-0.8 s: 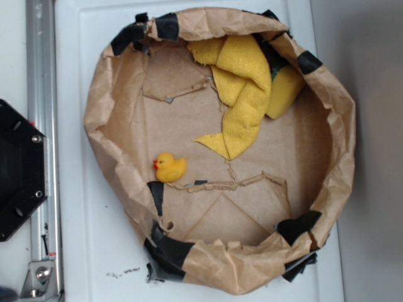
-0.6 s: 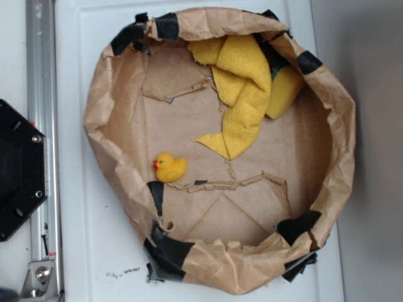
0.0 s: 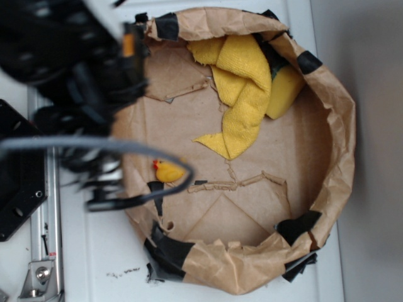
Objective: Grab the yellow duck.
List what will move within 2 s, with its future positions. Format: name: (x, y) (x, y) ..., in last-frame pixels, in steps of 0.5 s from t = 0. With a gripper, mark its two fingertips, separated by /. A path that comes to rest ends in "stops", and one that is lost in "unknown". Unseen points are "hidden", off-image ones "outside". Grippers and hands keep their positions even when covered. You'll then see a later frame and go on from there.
black robot gripper: (106, 177)/(104, 101) (134, 165)/(133, 88) (157, 195)/(143, 116) (174, 210)/(161, 131) (179, 207)/(174, 133)

